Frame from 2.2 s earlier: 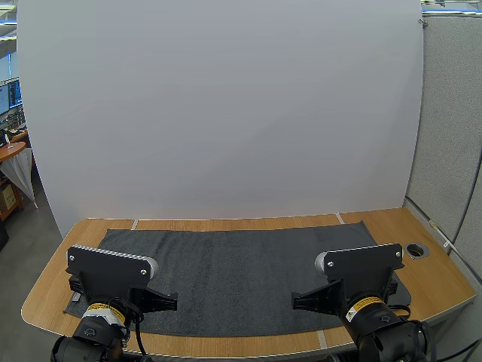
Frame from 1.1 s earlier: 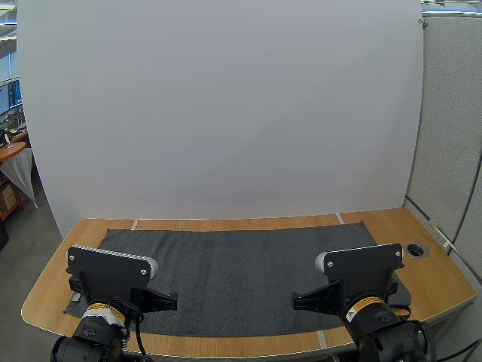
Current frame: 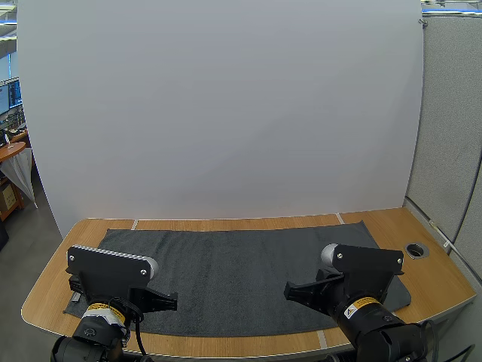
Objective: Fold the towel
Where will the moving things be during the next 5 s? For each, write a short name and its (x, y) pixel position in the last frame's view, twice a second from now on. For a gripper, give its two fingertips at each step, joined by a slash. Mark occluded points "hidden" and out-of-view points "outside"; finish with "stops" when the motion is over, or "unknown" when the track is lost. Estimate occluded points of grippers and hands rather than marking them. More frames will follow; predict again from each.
robot's right gripper: (325, 273)/(325, 273) (347, 226)/(347, 226) (368, 196)/(368, 196) (360, 222)/(397, 224) (357, 232)/(397, 229) (345, 223)/(380, 215) (368, 198)/(399, 193) (379, 212)/(407, 208) (371, 225)/(396, 222) (370, 212)/(393, 212) (364, 216)/(385, 216)

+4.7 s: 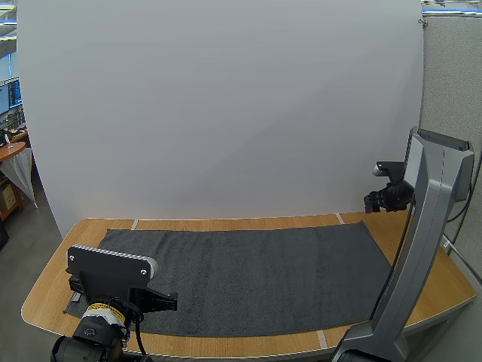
dark gray towel: (238, 279) (238, 279) (238, 279) (238, 279) (238, 279) (238, 279) (239, 279) (239, 279) (240, 278) (242, 274) (240, 269)
robot's right gripper: (368, 211)/(390, 210) (363, 219)/(383, 219) (356, 221)/(376, 222) (353, 221)/(372, 222) (352, 223)/(372, 224) (346, 223)/(365, 225) (360, 224)/(362, 225) (361, 224)/(361, 224) (363, 214)/(363, 214) (354, 191)/(354, 191) (317, 163)/(317, 163)

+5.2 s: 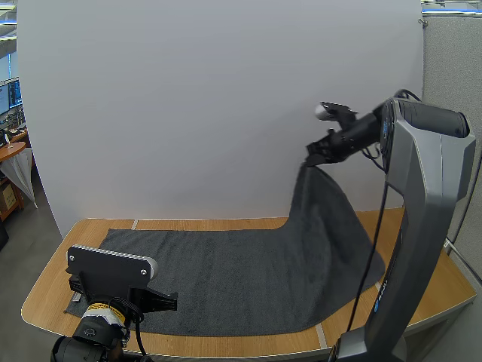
dark gray towel: (236, 268) (216, 270) (199, 272) (182, 274) (170, 276) (166, 277) (163, 278) (161, 279) stops
robot's right gripper: (289, 162)/(289, 162) (235, 167)/(235, 167) (188, 173)/(189, 173) (148, 186)/(149, 185) (117, 195)/(118, 195) (117, 197)/(118, 196) (114, 200)/(114, 200) (102, 213)/(103, 213) (106, 218)/(107, 218) (104, 215)/(109, 212) (95, 220)/(115, 203)

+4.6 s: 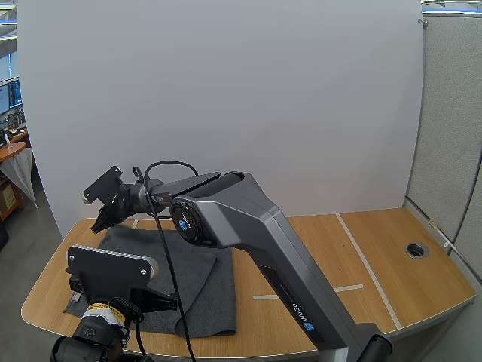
robot's left gripper: (135, 266)/(136, 266) (135, 266)/(136, 266) (135, 266)/(136, 266) (135, 266)/(136, 266) (135, 266)/(136, 266) (135, 266)/(136, 266) (135, 266)/(136, 266) (94, 193)/(95, 193) (138, 221)/(138, 222) (189, 216)/(189, 216) (188, 228)/(209, 236)
robot's right gripper: (103, 216)/(110, 210) (93, 218)/(113, 202) (103, 182)/(104, 182) (132, 144)/(132, 144) (222, 117)/(222, 117) (292, 83)/(292, 83) (315, 178)/(315, 178) (326, 180)/(326, 180) stops

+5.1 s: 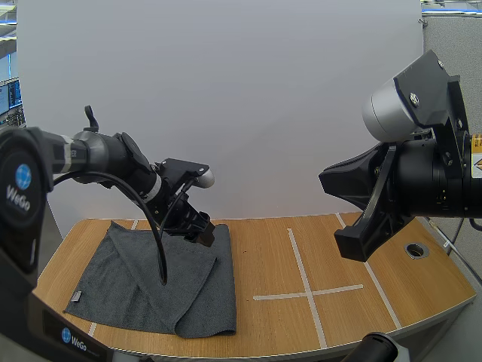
robot's left gripper: (188, 230)/(212, 240) (196, 238)/(217, 254) (200, 245)/(219, 263) (204, 248)/(223, 265) (204, 246)/(223, 263) (204, 248)/(222, 264) (206, 250)/(220, 263) (210, 256)/(214, 259) (204, 265)/(204, 265) (198, 258)/(198, 259) (163, 266)/(164, 266)

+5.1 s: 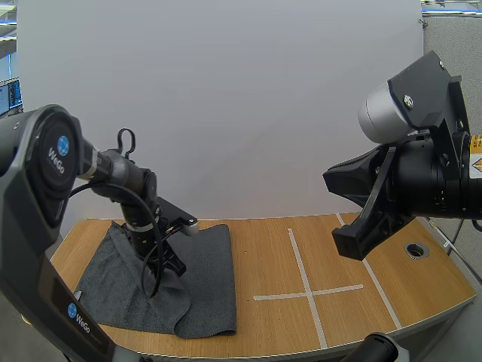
robot's left gripper: (156, 270)/(156, 270) (123, 261)/(124, 261) (103, 267)/(103, 267) (87, 274)/(87, 274) (74, 276)/(74, 277) (75, 274)/(85, 279) (69, 271)/(92, 281) (92, 287)/(93, 287) (52, 299)/(52, 299) (49, 259)/(49, 259) (73, 224)/(75, 224)
robot's right gripper: (327, 181)/(327, 181) (323, 182)/(323, 182) (322, 182)/(322, 182) (322, 182)/(322, 182) (320, 183)/(320, 183) (319, 183)/(319, 183) (317, 189)/(317, 189) (314, 196)/(314, 196) stops

